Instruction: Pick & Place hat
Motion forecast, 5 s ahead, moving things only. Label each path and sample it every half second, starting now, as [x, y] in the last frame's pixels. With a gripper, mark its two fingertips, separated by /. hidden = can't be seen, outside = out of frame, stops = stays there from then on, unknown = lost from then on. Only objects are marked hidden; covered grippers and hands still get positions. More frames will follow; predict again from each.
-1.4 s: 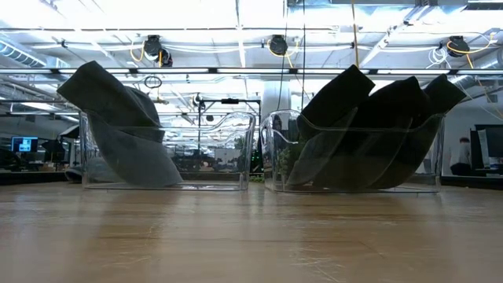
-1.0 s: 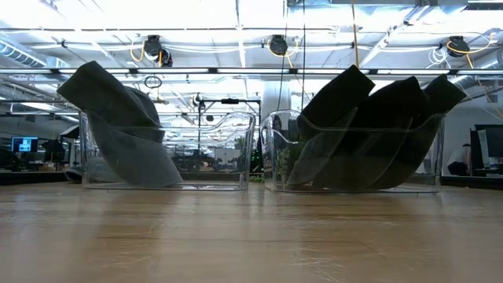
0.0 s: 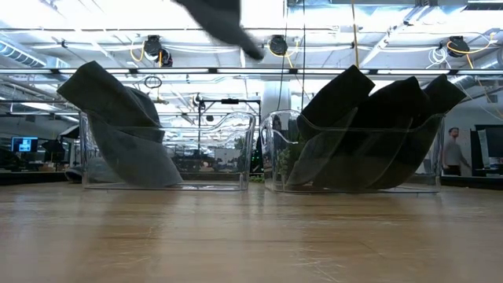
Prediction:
gray baseball cap: [219, 19] [193, 36] [172, 66] [161, 103] [183, 110] [185, 111] [161, 120] [147, 126] stops
robot's left gripper: outside outside [195, 19]/[199, 16] [188, 64]/[192, 61] [197, 67]/[201, 65] [189, 67]/[193, 65] [154, 77]/[159, 75] [129, 77]/[134, 75] [115, 62]/[149, 47] [147, 35]/[173, 8] [169, 18]/outside

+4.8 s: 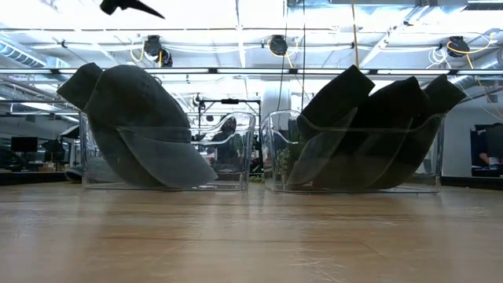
gray baseball cap: [104, 171] [104, 171] [104, 171] [104, 171] [104, 171] [104, 171] [104, 171] [104, 171] [104, 171] [104, 170] [111, 162]
robot's left gripper: [167, 21]/outside [164, 17]/outside [156, 26]/[172, 11] [131, 61]/[152, 56] [109, 83]/[131, 86] [102, 104]/[123, 110] [96, 136]/[118, 141] [101, 140]/[127, 144] [107, 153]/[136, 155] [115, 165]/[142, 166] [140, 163]/[141, 163]

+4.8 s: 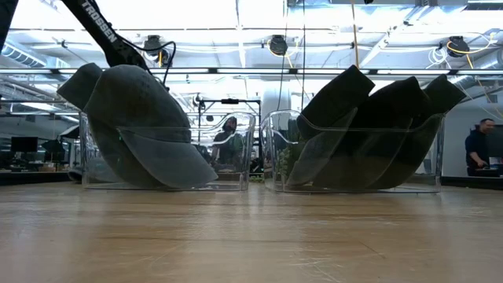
gray baseball cap: [105, 169] [122, 153] hidden [150, 56] [166, 28] [205, 21] [238, 18] [248, 18] [247, 13] [247, 8] hidden
robot's left gripper: [125, 165]/[137, 165] [152, 131]/[152, 131] [152, 81]/[152, 81] [162, 31]/[162, 31] [178, 0]/[178, 0] outside outside outside outside outside outside
robot's right gripper: outside outside outside outside outside/[294, 5] outside outside outside outside outside outside

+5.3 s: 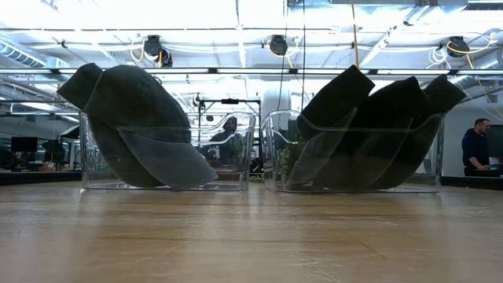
gray baseball cap: hidden hidden hidden hidden hidden hidden hidden [262, 11] [222, 28] [222, 43] [210, 54]
robot's left gripper: outside outside outside outside outside outside outside outside outside outside [227, 1]/outside

